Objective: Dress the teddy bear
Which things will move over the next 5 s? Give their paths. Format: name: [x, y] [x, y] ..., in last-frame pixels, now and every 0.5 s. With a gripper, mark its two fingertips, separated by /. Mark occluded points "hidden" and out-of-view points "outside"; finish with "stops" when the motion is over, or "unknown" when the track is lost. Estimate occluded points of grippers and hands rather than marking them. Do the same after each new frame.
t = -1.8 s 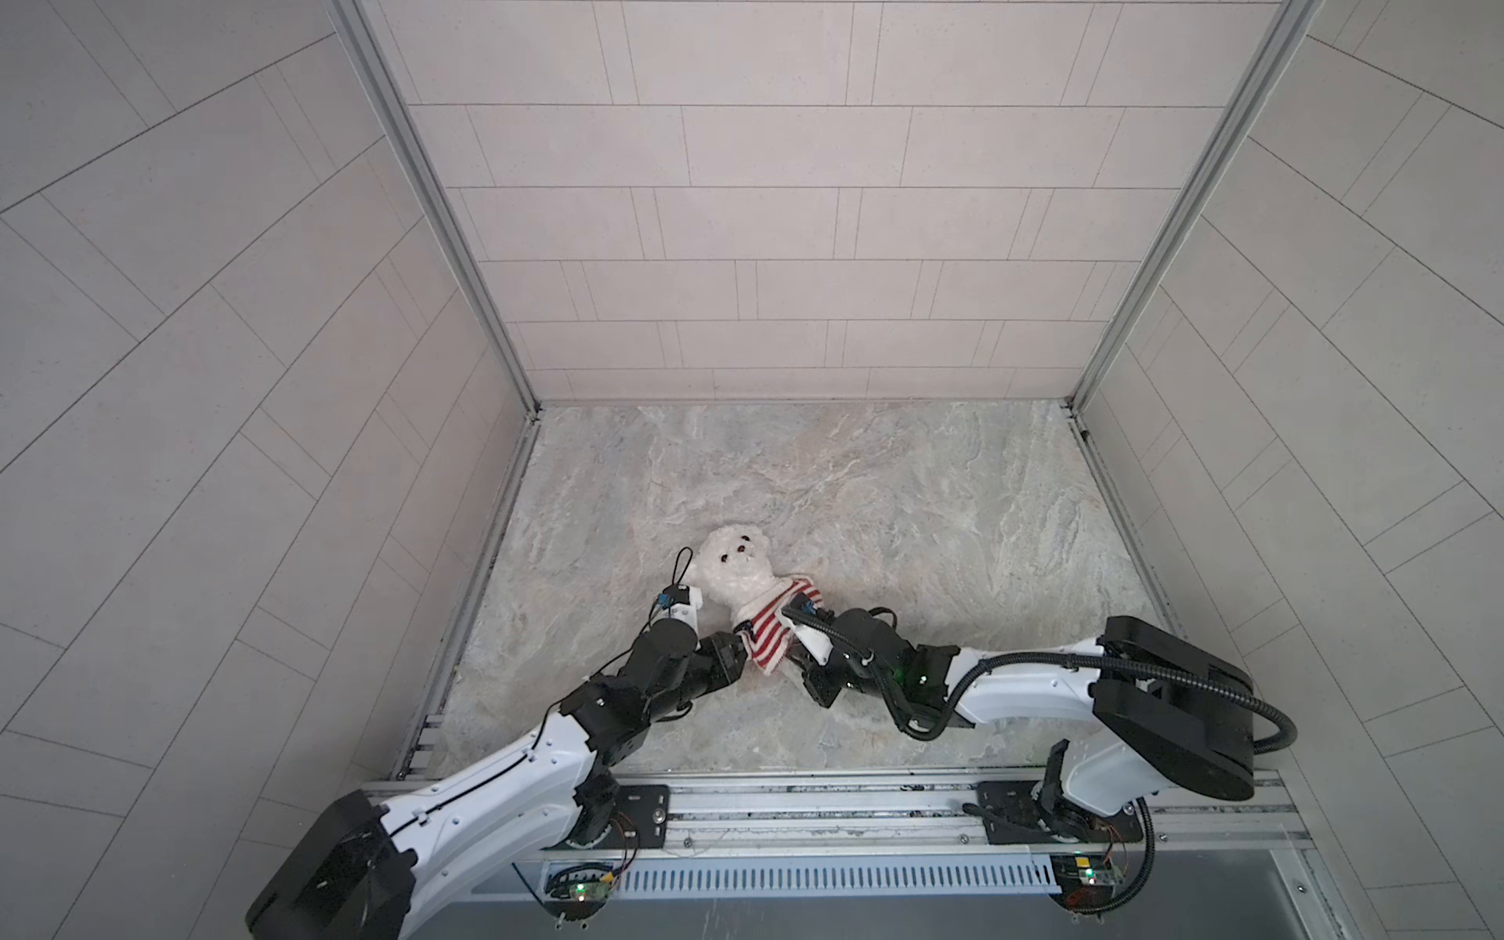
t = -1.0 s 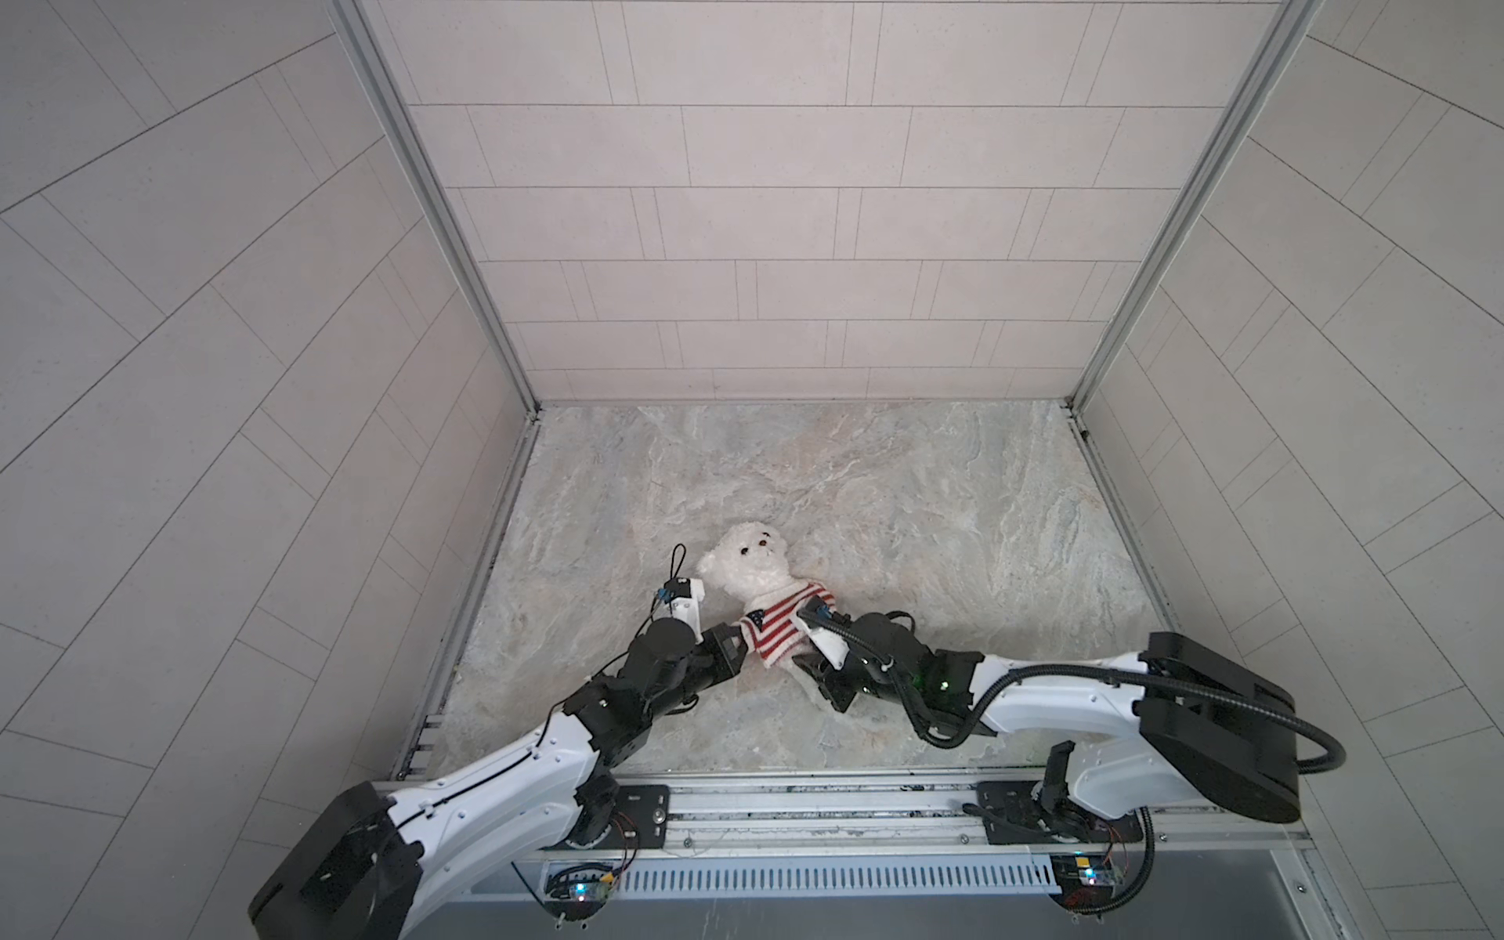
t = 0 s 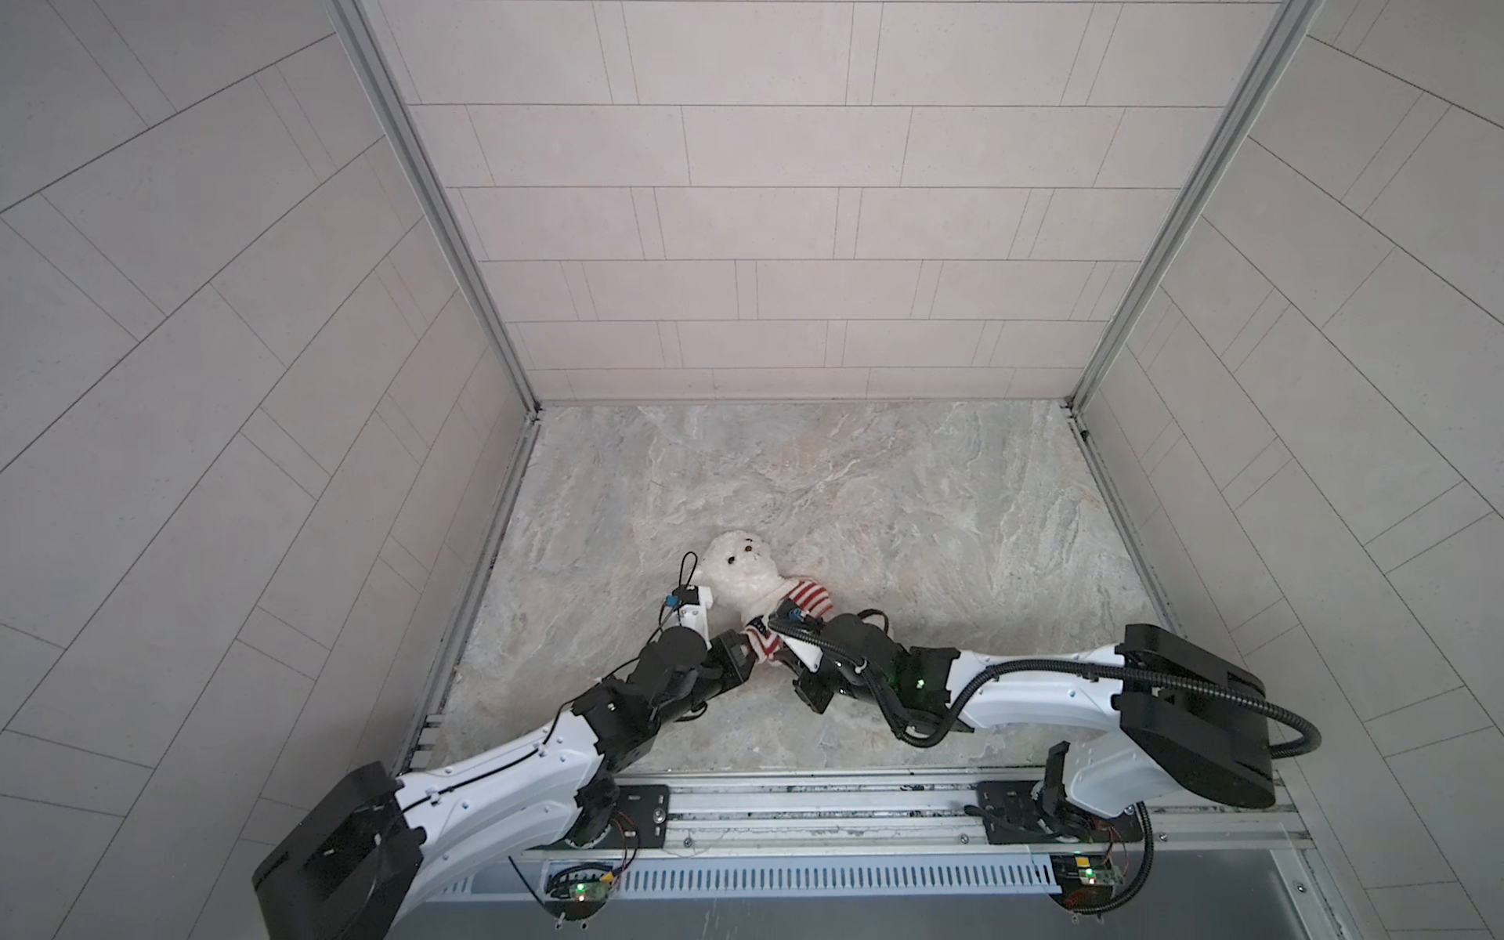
right gripper: [775, 656]/[785, 646] [786, 654]/[795, 645] [790, 655]/[799, 645] [774, 663]/[783, 651] [776, 663]/[785, 651] [778, 663]/[787, 651] [794, 659]/[803, 649] [807, 656]/[817, 647] [811, 660]/[820, 650] [814, 656]/[824, 646] [830, 647]/[838, 637]

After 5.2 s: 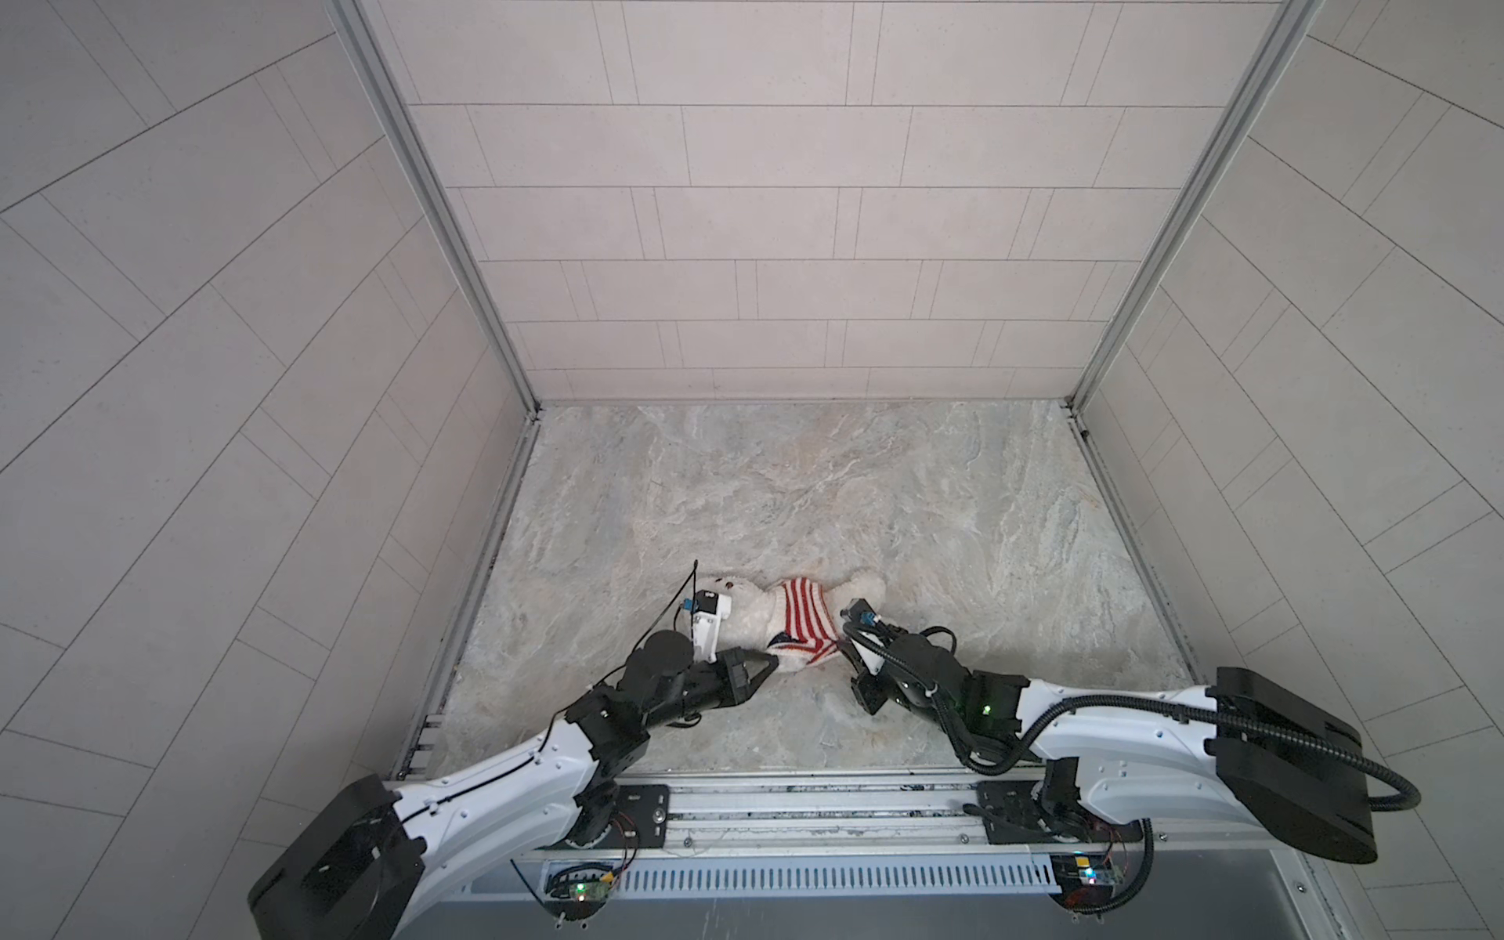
red and white striped sweater: [804, 618] [794, 618] [789, 620] [787, 620] [786, 620] [784, 621] [781, 626] stops
left gripper: [773, 653]/[778, 663] [759, 645]/[764, 657] [752, 647]/[756, 661] [766, 649]/[773, 663] [760, 649]/[767, 663] [754, 651]/[761, 664] [753, 663]/[760, 673] [749, 669]/[756, 679] stops
right gripper: [837, 644]/[844, 634] [815, 650]/[824, 640] [799, 650]/[808, 641] [790, 653]/[799, 644] [794, 657]/[803, 648] [797, 661]/[808, 649] [800, 664]/[817, 639] [792, 661]/[808, 636] [776, 655]/[788, 638] [768, 651]/[777, 639] [792, 648]/[799, 636]

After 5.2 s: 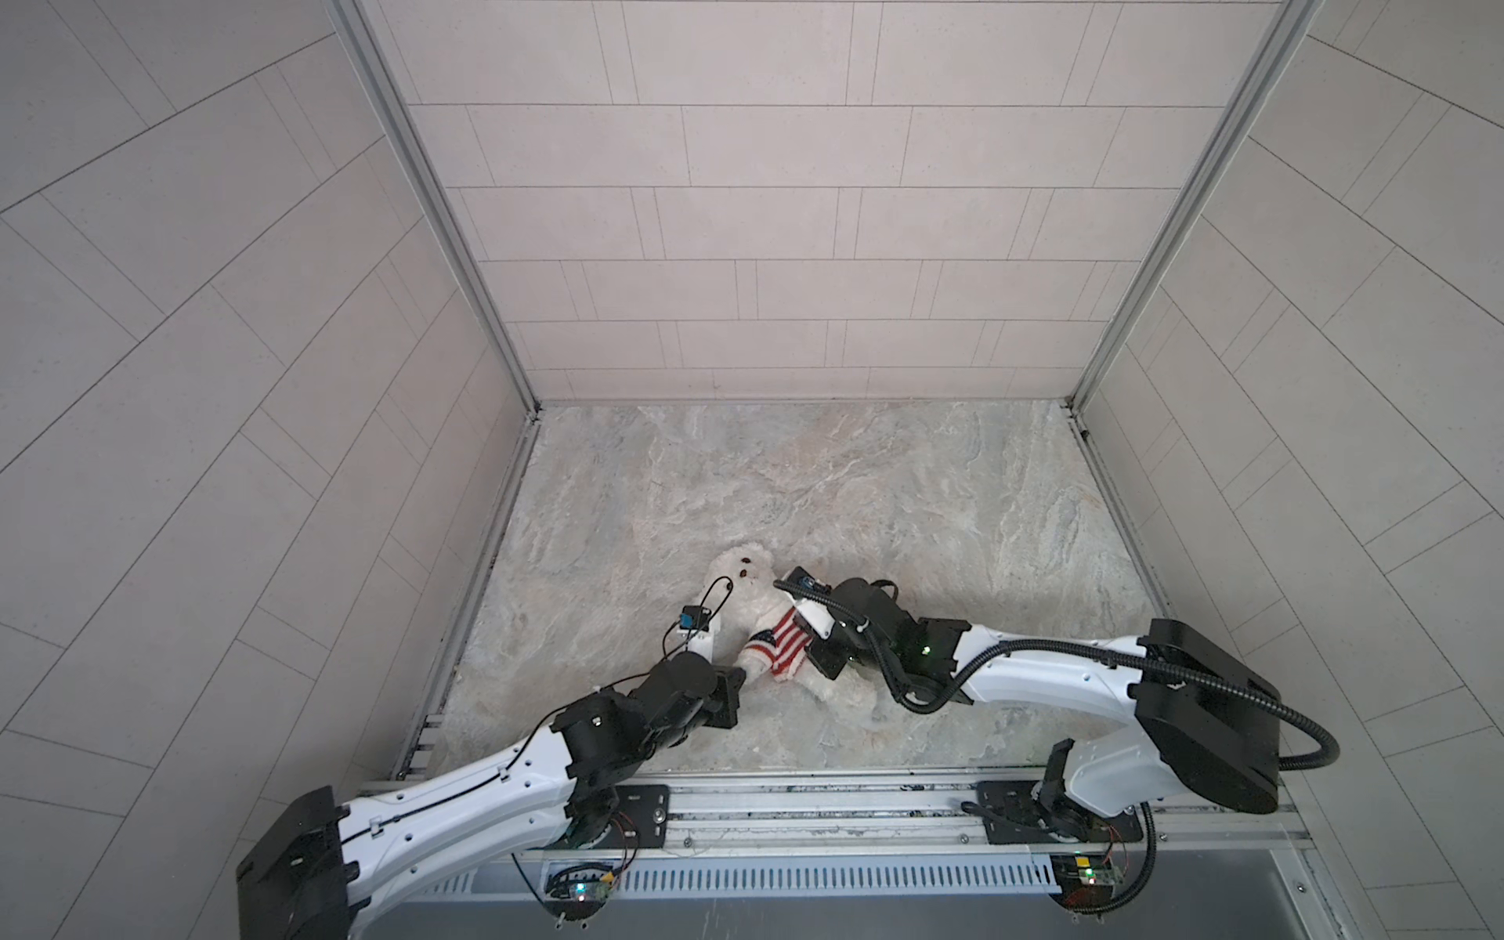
left gripper: [740, 665]/[747, 677] [740, 665]/[747, 677] [744, 662]/[751, 672] [747, 658]/[754, 667] [754, 653]/[759, 663] stops

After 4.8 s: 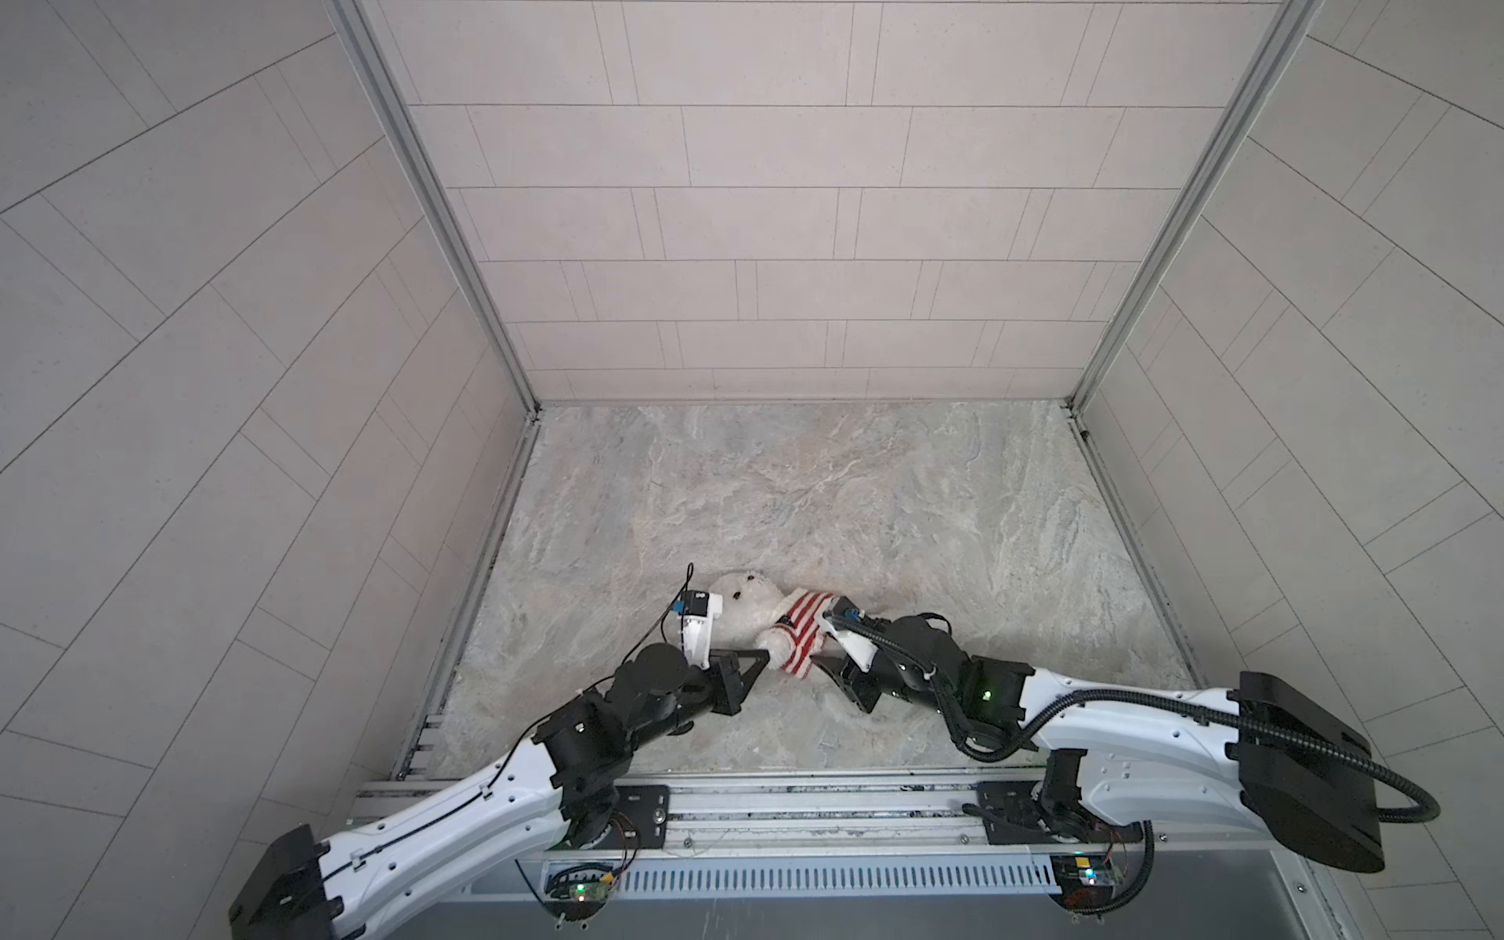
left gripper: [766, 649]/[771, 658] [765, 649]/[769, 659] [763, 650]/[768, 660] [761, 651]/[766, 660] [765, 648]/[770, 658] [770, 646]/[774, 656] [772, 644]/[777, 656] [768, 646]/[773, 657] [761, 650]/[765, 660] [750, 651]/[754, 662] [736, 643]/[741, 655]
right gripper: [811, 658]/[820, 651] [819, 649]/[828, 642] [826, 639]/[836, 632] [834, 630]/[844, 623] [819, 649]/[828, 641] [808, 664]/[817, 654] [822, 654]/[830, 643] [830, 640]/[839, 630] [824, 635]/[833, 626] [817, 625]/[826, 616] [812, 628]/[821, 619]

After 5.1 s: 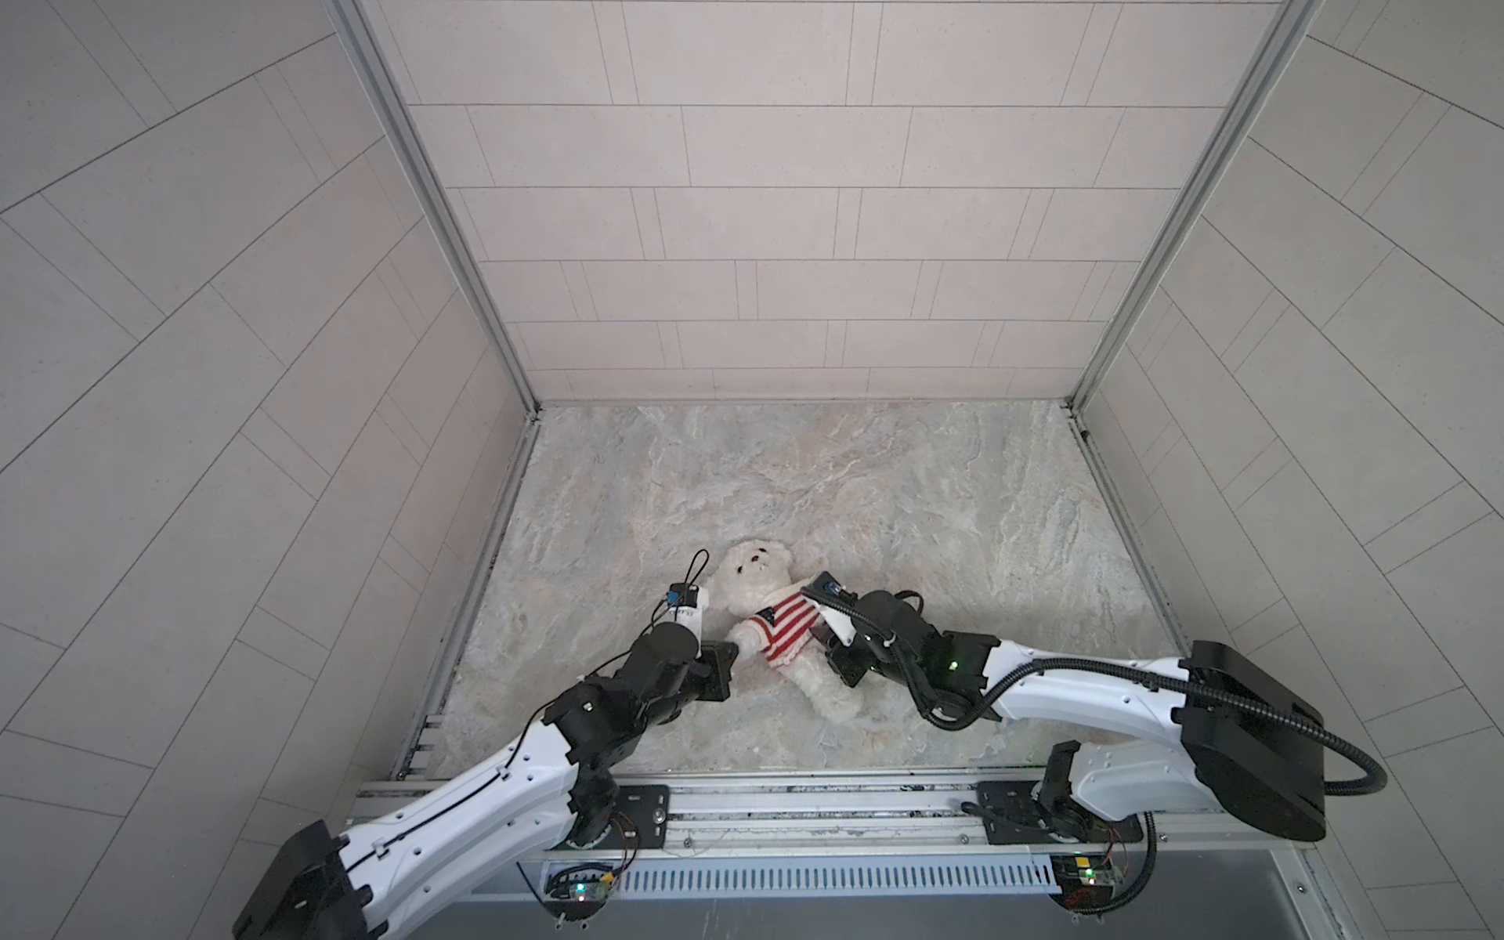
left gripper: [733, 642]/[738, 653] [726, 634]/[731, 646] [726, 627]/[731, 639] [726, 618]/[731, 632] [728, 613]/[733, 628] [730, 608]/[735, 624] [736, 604]/[738, 620] [740, 599]/[743, 613] [784, 608]/[788, 622] [765, 601]/[770, 618] [754, 599]/[759, 616]
right gripper: [811, 630]/[820, 620] [806, 642]/[815, 632] [801, 649]/[811, 639] [792, 658]/[801, 646] [793, 652]/[802, 641] [794, 646]/[803, 636] [783, 646]/[792, 637] [785, 649]/[797, 639] [833, 640]/[845, 631] [851, 656]/[863, 644] [826, 655]/[836, 644]

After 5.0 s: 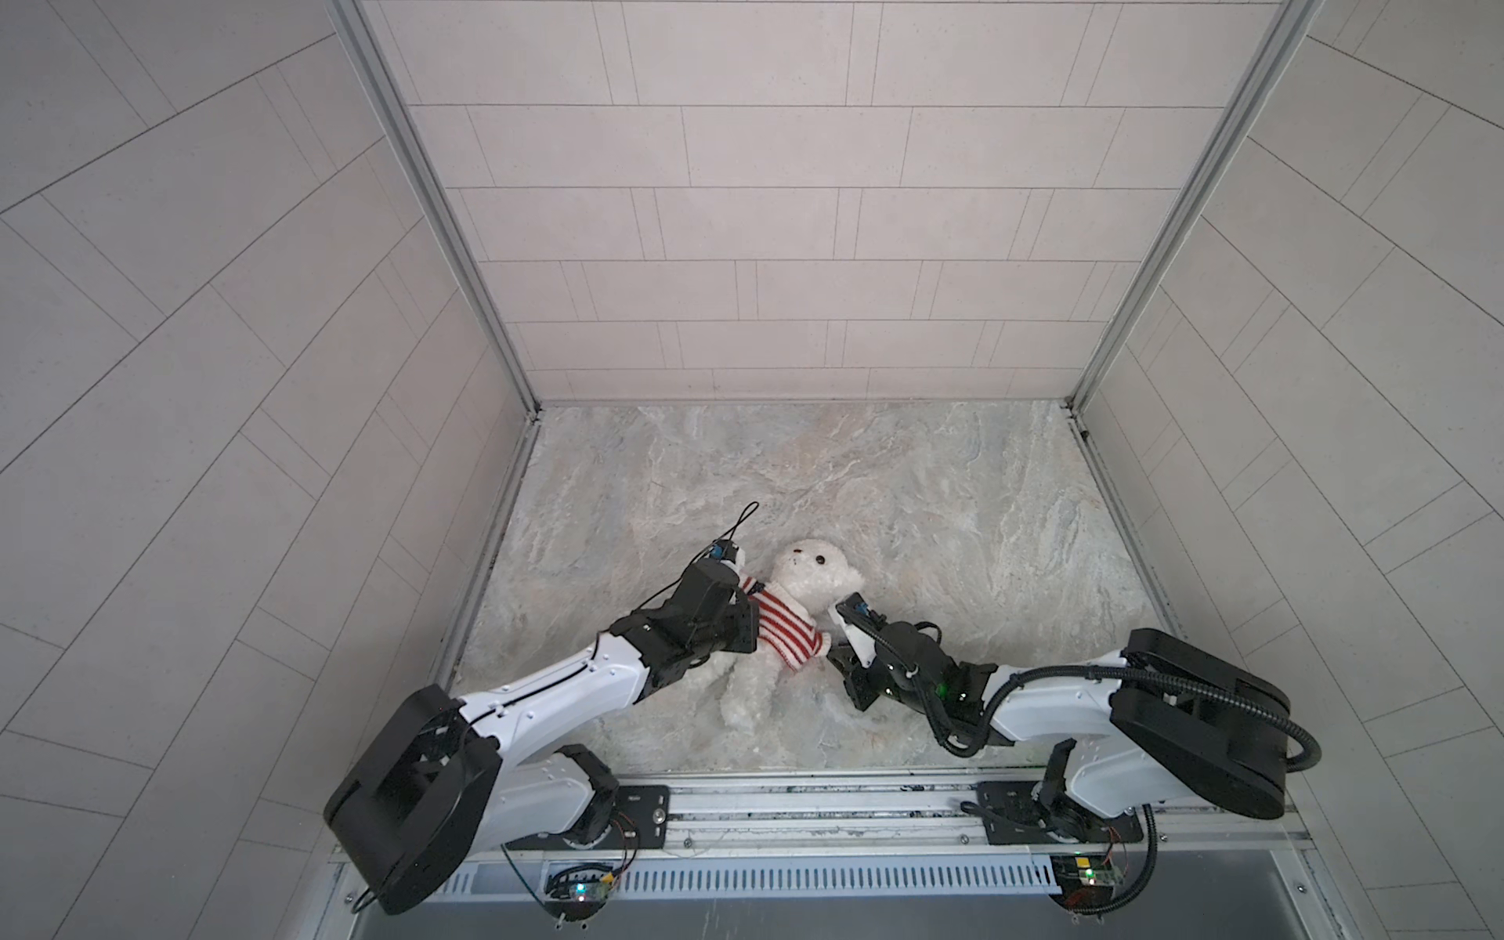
left gripper: [754, 599]/[759, 616] [753, 601]/[758, 617] [751, 603]/[756, 619] [747, 611]/[752, 627] [745, 609]/[750, 625] [753, 618]/[757, 631] [766, 637]/[771, 647] stops
right gripper: [827, 656]/[837, 644] [813, 653]/[823, 641] [800, 652]/[809, 640] [789, 654]/[799, 643] [788, 645]/[797, 634] [790, 638]/[800, 628] [792, 635]/[801, 626] [792, 640]/[801, 631] [794, 645]/[803, 635] [794, 651]/[804, 641] [790, 660]/[799, 649]

